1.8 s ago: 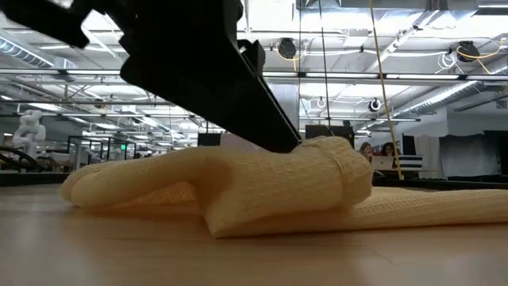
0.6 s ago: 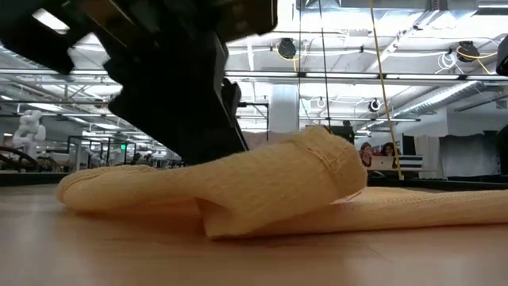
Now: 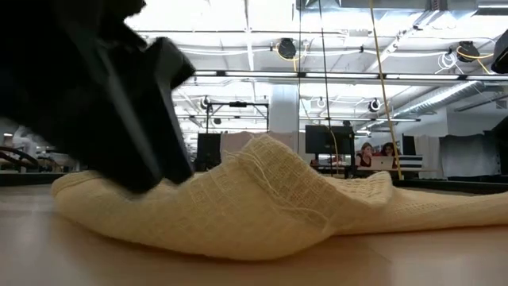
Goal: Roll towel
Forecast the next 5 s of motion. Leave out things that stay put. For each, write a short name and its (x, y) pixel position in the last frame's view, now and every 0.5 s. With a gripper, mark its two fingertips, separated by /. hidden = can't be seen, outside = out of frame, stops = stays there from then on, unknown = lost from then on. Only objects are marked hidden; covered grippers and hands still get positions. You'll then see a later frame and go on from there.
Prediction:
yellow waffle-weave towel: (274, 205) (274, 205) (274, 205) (274, 207) (254, 214) (241, 215) (228, 215) (217, 215) (221, 195) (244, 179) (249, 175)
robot's left gripper: (192, 170)/(161, 175) (262, 171)/(247, 164) (274, 170)/(246, 163) (258, 217)/(226, 224) (230, 215)/(228, 216) (220, 126)/(220, 126) (205, 147)/(197, 146) (138, 121)/(136, 121) (205, 62)/(204, 62) (259, 51)/(259, 51) (263, 40)/(263, 40)
robot's right gripper: outside outside outside outside outside outside/(505, 158) (473, 68)/(451, 91) (486, 70)/(460, 95) (441, 59)/(426, 87) (387, 16)/(374, 48) outside/(412, 21)

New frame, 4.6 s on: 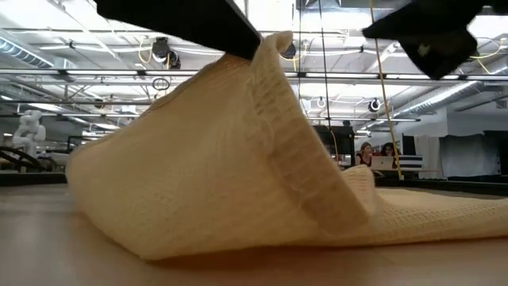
yellow waffle-weave towel: (250, 176) (249, 175) (247, 174) (246, 173) (245, 174) (238, 179) (238, 179) (250, 176) (262, 173) (274, 171) (282, 169)
robot's left gripper: (261, 46)/(261, 46) (266, 35)/(266, 35) (267, 34)/(267, 34) (259, 25)/(259, 25) (257, 28)/(257, 28) (250, 38)/(250, 38) (251, 38)/(251, 38) (251, 38)/(251, 38) (252, 39)/(252, 39) (255, 38)/(255, 38) (275, 5)/(275, 5)
robot's right gripper: outside/(369, 31) outside/(409, 33) (425, 27)/(407, 71) outside/(496, 162) outside outside outside outside outside outside (395, 125)/(395, 123)

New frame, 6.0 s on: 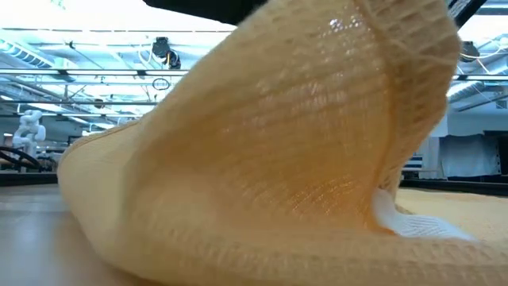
yellow waffle-weave towel: (298, 167) (298, 171) (299, 172) (300, 173) (300, 173) (302, 172) (300, 172) (282, 179) (274, 176) stops
robot's left gripper: (298, 28)/(298, 28) (289, 49)/(289, 49) (278, 48)/(278, 48) (286, 60)/(286, 60) (288, 60)/(288, 60) (284, 55)/(284, 55) stops
robot's right gripper: (354, 173)/(354, 173) (348, 188)/(348, 188) (353, 146)/(353, 146) (371, 72)/(371, 72) outside outside outside outside outside outside outside

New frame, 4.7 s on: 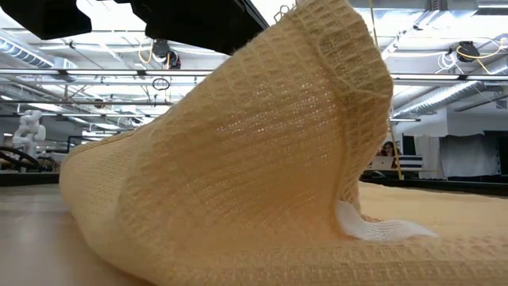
yellow waffle-weave towel: (274, 176) (274, 176) (268, 174) (261, 158) (254, 143) (254, 143) (254, 143) (257, 145) (257, 145) (277, 166) (301, 184)
robot's left gripper: (284, 57)/(284, 57) (284, 56)/(284, 56) (270, 33)/(270, 33) outside outside outside outside outside outside outside (198, 93)/(205, 101)
robot's right gripper: outside outside outside outside outside outside outside (342, 158)/(346, 160) (308, 166)/(308, 166) (319, 191)/(319, 191) (341, 196)/(341, 196)

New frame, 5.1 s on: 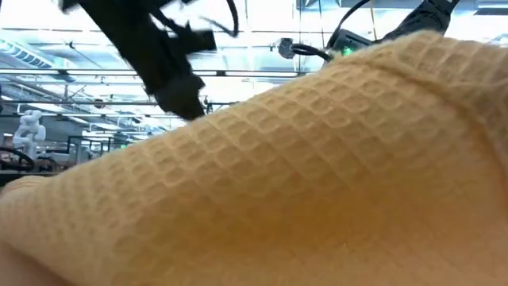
yellow waffle-weave towel: (306, 187) (312, 191) (319, 195) (308, 199) (296, 203) stops
robot's left gripper: (203, 124)/(209, 132) (208, 160)/(215, 165) (224, 159)/(230, 163) (204, 183)/(211, 188) (220, 144)/(228, 144) (243, 102)/(248, 97) (219, 122)/(222, 114) (204, 156)/(211, 158) (234, 145)/(241, 138) (233, 98)/(234, 71) (226, 150)/(220, 122)
robot's right gripper: (343, 198)/(343, 198) (341, 153)/(341, 153) (368, 170)/(368, 170) (369, 191)/(369, 191) (358, 172)/(358, 172) (354, 116)/(354, 116) (359, 117)/(359, 117) (381, 156)/(381, 156) (366, 164)/(366, 164) (366, 124)/(365, 127) (365, 105)/(363, 110)

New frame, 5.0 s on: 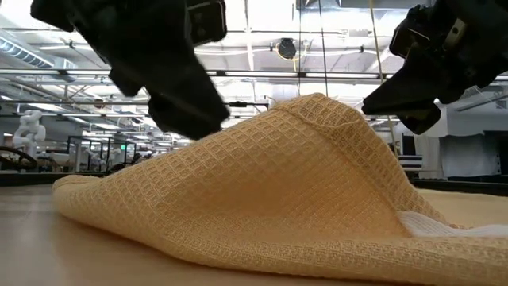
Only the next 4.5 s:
yellow waffle-weave towel: (294, 203) (294, 203) (300, 195) (338, 160) (359, 145) (371, 134) (365, 147) (362, 150) stops
robot's left gripper: (226, 150)/(220, 122) (164, 205)/(151, 198) (172, 184)/(171, 183) (275, 54)/(275, 54) (316, 27)/(315, 27) outside (337, 29)/(337, 28) (337, 24)/(337, 24) (337, 24)/(337, 24) (333, 33)/(332, 33)
robot's right gripper: (365, 105)/(363, 110) (366, 107)/(364, 112) (365, 107)/(364, 112) (406, 76)/(402, 85) outside/(506, 58) (483, 40)/(474, 56) outside/(444, 24) (429, 14)/(411, 45) (405, 34)/(399, 46) (406, 25)/(403, 30)

